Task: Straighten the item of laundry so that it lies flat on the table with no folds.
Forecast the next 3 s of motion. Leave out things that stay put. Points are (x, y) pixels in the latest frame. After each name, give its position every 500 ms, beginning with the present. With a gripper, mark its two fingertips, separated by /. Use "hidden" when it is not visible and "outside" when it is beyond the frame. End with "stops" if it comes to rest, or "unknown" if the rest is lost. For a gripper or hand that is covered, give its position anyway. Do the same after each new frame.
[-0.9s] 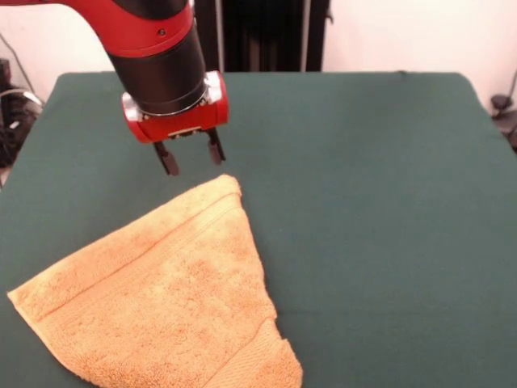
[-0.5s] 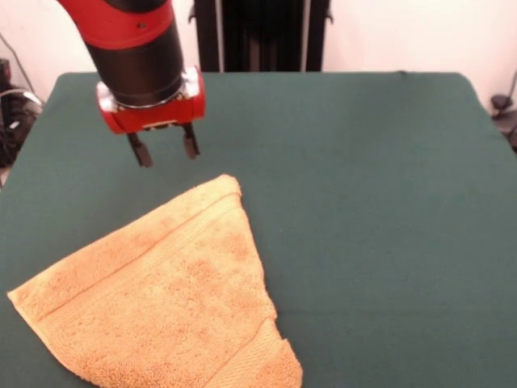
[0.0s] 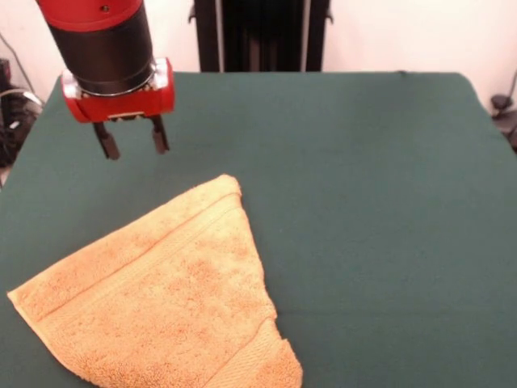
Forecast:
gripper: (159, 150)/(124, 155) (144, 150)/(107, 153) (141, 155)/(100, 158) (146, 184)/(105, 187) (166, 223)/(129, 226) (195, 233)/(160, 237) (196, 238)/(162, 242)

